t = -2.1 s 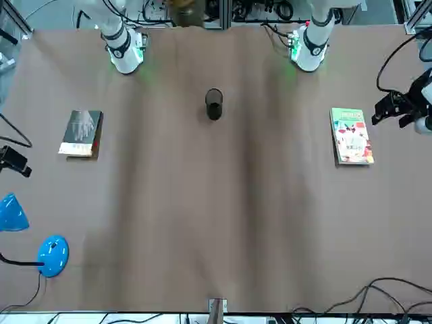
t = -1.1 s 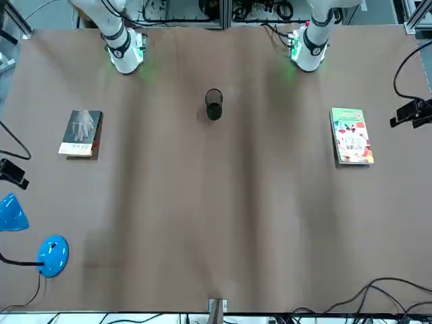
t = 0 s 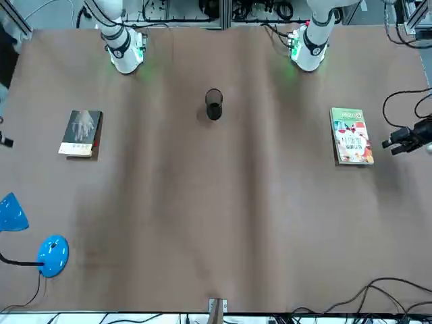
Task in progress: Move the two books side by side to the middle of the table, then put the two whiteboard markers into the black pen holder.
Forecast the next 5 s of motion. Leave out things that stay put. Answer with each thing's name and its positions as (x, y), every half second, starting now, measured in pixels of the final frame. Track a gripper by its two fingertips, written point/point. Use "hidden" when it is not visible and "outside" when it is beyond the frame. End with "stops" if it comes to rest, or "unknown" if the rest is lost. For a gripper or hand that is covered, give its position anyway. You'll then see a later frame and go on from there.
dark book with hand cover: (81, 134) (81, 134) (81, 134) (81, 133) (82, 133) (84, 131) (84, 128) (70, 111) (42, 77) (19, 45) (61, 76)
colorful green book: (352, 136) (352, 136) (352, 136) (351, 136) (350, 135) (348, 134) (346, 137) (341, 144) (332, 146) (321, 154) (300, 163)
left gripper: (13, 140)/(11, 147) (42, 144)/(37, 157) (59, 148)/(59, 161) (61, 145)/(63, 158) (66, 143)/(64, 157) (74, 146)/(69, 156) (76, 146)/(71, 152) (62, 131)/(58, 138) (35, 102)/(31, 111) (5, 75)/(2, 81) (49, 106)/(46, 112)
right gripper: (382, 144)/(392, 153) (373, 151)/(382, 159) (364, 152)/(372, 161) (359, 153)/(368, 161) (357, 155)/(366, 162) (356, 156)/(364, 161) (356, 157)/(363, 163) (354, 162)/(359, 167) (345, 167)/(350, 173) (334, 180)/(340, 186) (311, 190)/(316, 196)

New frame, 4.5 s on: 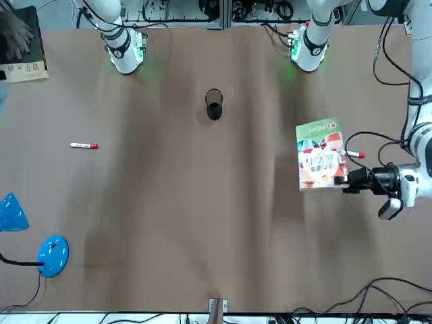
dark book with hand cover: (19, 45) (61, 76) (103, 106) (184, 145) (197, 173) (187, 181) (181, 180) (186, 184) (188, 182) (189, 183) (188, 186)
colorful green book: (321, 154) (300, 163) (278, 172) (246, 171) (232, 176) (227, 184) stops
left gripper: (5, 75)/(2, 81) (49, 106)/(46, 112) (92, 137)/(90, 142) (173, 176)/(170, 180) (188, 201)/(186, 203) (179, 206)/(176, 208) (176, 202)/(174, 205) (183, 205)/(180, 207) (183, 203)/(181, 206) (182, 204)/(180, 206) (179, 207)/(177, 209)
right gripper: (334, 180)/(340, 186) (311, 190)/(316, 196) (288, 200)/(292, 205) (252, 200)/(257, 204) (238, 203)/(242, 206) (235, 210)/(239, 212) (234, 207)/(238, 209) (233, 200)/(237, 205) (252, 206)/(255, 210) (270, 207)/(271, 211) (288, 204)/(288, 208)

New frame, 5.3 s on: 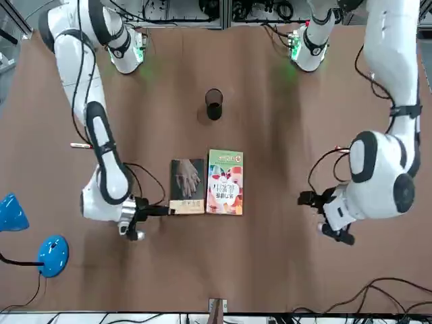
left gripper: (174, 211)/(171, 213) (138, 216)/(136, 218) (111, 193)/(108, 196) (106, 158)/(103, 160) (99, 142)/(97, 145) (94, 142)/(91, 145) (91, 144)/(88, 146) (90, 145)/(87, 148) (87, 144)/(84, 148) (86, 139)/(83, 154) (89, 136)/(85, 157)
right gripper: (298, 199)/(298, 204) (324, 187)/(324, 192) (335, 183)/(335, 188) (349, 165)/(350, 171) (360, 138)/(360, 143) (369, 136)/(370, 142) (376, 141)/(378, 147) (378, 151)/(381, 156) (372, 155)/(376, 157) (364, 146)/(365, 159) (360, 143)/(359, 160)

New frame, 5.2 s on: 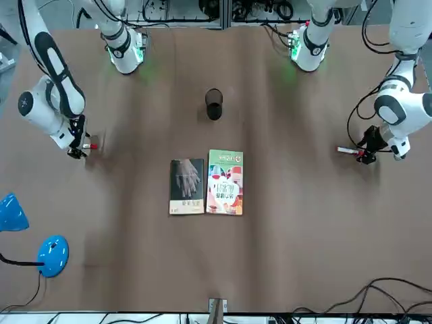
red-capped whiteboard marker: (84, 146) (84, 146) (84, 147) (82, 146) (77, 136) (75, 125) (83, 110) (98, 105) (115, 102) (123, 103) (127, 104)
red-capped whiteboard marker: (350, 151) (350, 153) (342, 157) (321, 153) (289, 138) (268, 119) (250, 112) (234, 103) (218, 97) (215, 109) (214, 109)
left gripper: (90, 136)/(86, 156) (90, 140)/(87, 153) (89, 145)/(88, 150) (88, 144)/(87, 149) (84, 133)/(83, 139) (82, 121)/(82, 128) (91, 104)/(91, 111) (103, 97)/(105, 103) (118, 93)/(120, 99) (124, 96)/(127, 102) (128, 96)/(131, 102)
right gripper: (358, 144)/(357, 159) (358, 151)/(356, 158) (352, 158)/(350, 165) (332, 155)/(330, 161) (300, 140)/(297, 146) (274, 119)/(270, 126) (252, 111)/(248, 115) (236, 103)/(231, 106) (222, 98)/(216, 100) (217, 110)/(212, 112) (218, 108)/(210, 112)

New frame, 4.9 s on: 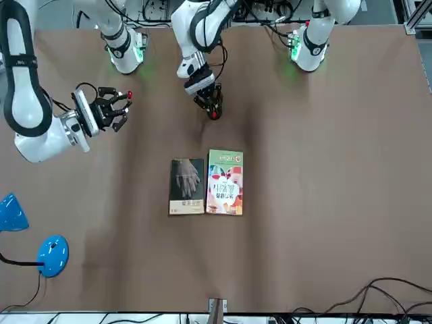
red-capped whiteboard marker: (126, 104) (131, 103) (139, 102) (160, 99) (192, 96) (208, 95) (211, 95) (212, 93) (213, 94) (215, 96) (217, 98)
left gripper: (128, 97)/(130, 102) (132, 96)/(136, 102) (139, 95)/(143, 101) (160, 92)/(164, 97) (191, 90)/(195, 95) (206, 90)/(211, 94) (209, 89)/(213, 93) (211, 88)/(215, 92) (211, 89)/(215, 93) (212, 88)/(219, 96) (207, 90)/(218, 105)
right gripper: (217, 109)/(211, 112) (221, 105)/(207, 111) (230, 107)/(210, 116) (259, 132)/(245, 139) (288, 145)/(292, 152) (331, 136)/(334, 144) (364, 122)/(366, 129) (373, 124)/(375, 130) (373, 136)/(375, 143) (371, 146)/(373, 152) (372, 145)/(374, 151)

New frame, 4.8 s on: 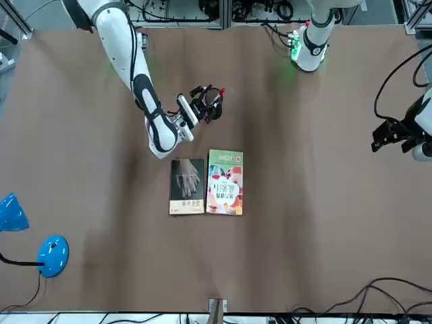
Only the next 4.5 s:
left gripper: (211, 86)/(222, 99) (200, 95)/(213, 114) (188, 107)/(201, 130) (159, 124)/(169, 151) (119, 139)/(119, 166) (83, 148)/(67, 167) (64, 148)/(57, 160) (51, 147)/(50, 154) (48, 145)/(45, 153) (43, 146)/(41, 153)

